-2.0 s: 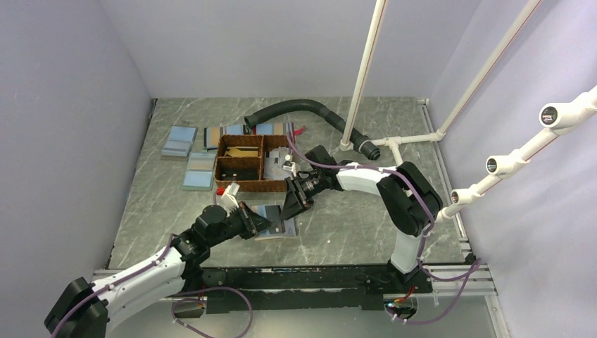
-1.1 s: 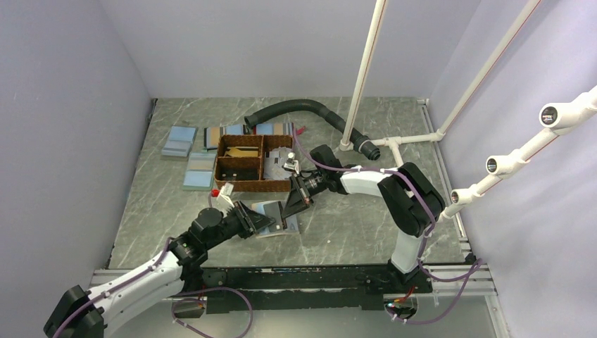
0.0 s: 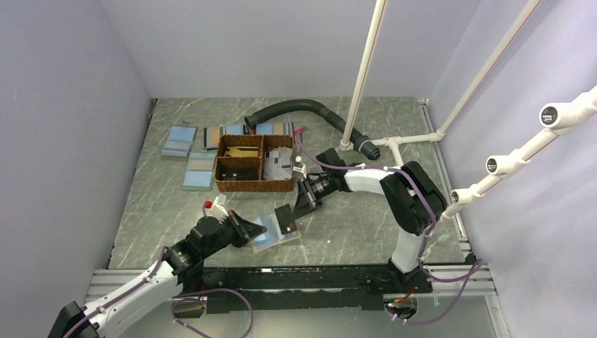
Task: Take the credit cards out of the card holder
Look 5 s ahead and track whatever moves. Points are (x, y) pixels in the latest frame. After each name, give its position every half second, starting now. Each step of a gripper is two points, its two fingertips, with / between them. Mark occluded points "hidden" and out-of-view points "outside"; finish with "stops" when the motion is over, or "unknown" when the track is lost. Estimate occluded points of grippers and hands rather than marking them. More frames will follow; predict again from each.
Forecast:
black credit card: (285, 218) (291, 220) (272, 180) (253, 157) (245, 160) (243, 162) (240, 171) stops
left gripper: (267, 228)/(263, 232) (260, 232)/(255, 237) (248, 218)/(240, 225) (235, 212)/(230, 220) (234, 211)/(229, 218) (234, 211)/(229, 218) (238, 208)/(232, 217) (251, 207)/(240, 218) (260, 210)/(245, 223) (264, 212)/(247, 225) (267, 214)/(250, 227)
right gripper: (293, 216)/(296, 218) (298, 218)/(300, 220) (278, 176)/(281, 179) (260, 155)/(263, 158) (253, 158)/(256, 161) (250, 160)/(253, 163) (259, 161)/(270, 161) (283, 186)/(303, 182) (299, 200)/(322, 194) (299, 203)/(322, 197) (295, 204)/(317, 198)

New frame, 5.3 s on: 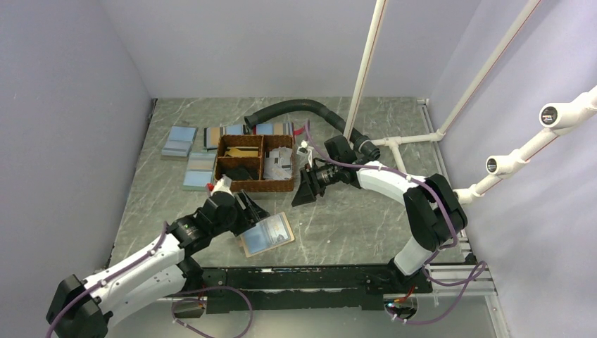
silver credit card: (277, 230) (277, 230) (276, 230) (275, 230) (273, 231) (270, 233) (266, 235) (261, 238) (252, 239) (247, 227) (251, 191)
left gripper: (269, 215)/(252, 228) (270, 221)/(257, 231) (272, 227)/(262, 235) (274, 230)/(265, 236) (273, 231)/(265, 237) (266, 235)/(261, 239) (262, 238)/(258, 241) (257, 241)/(254, 244) (247, 241)/(245, 244) (243, 230)/(240, 233) (248, 195)/(245, 199)
right gripper: (293, 205)/(314, 200) (288, 214)/(302, 210) (283, 222)/(290, 221) (282, 225)/(286, 225) (282, 226)/(286, 226) (279, 228)/(283, 227) (278, 229)/(282, 228) (278, 230)/(282, 229) (279, 230)/(283, 229) (285, 228)/(296, 223) (298, 220)/(319, 211)

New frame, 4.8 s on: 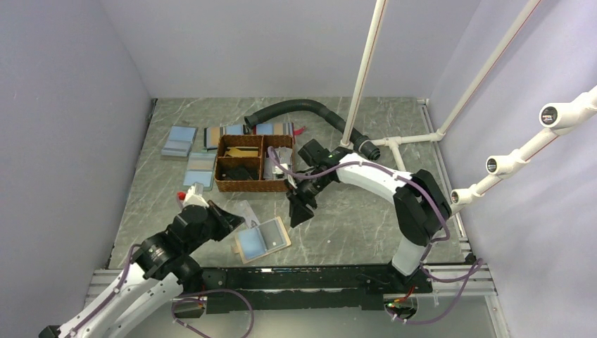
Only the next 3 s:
silver credit card: (247, 214) (257, 154) (265, 154) (272, 159) stops
left gripper: (244, 218)/(242, 222) (253, 157)/(250, 161) (260, 152)/(255, 155) (266, 152)/(259, 154) (251, 144)/(239, 152) (227, 150)/(210, 164) (223, 166)/(203, 181)
right gripper: (292, 226)/(312, 216) (308, 211)/(331, 204) (316, 206)/(339, 200) (322, 201)/(346, 197) (334, 187)/(359, 188) (347, 171)/(371, 177) (357, 162)/(380, 171)

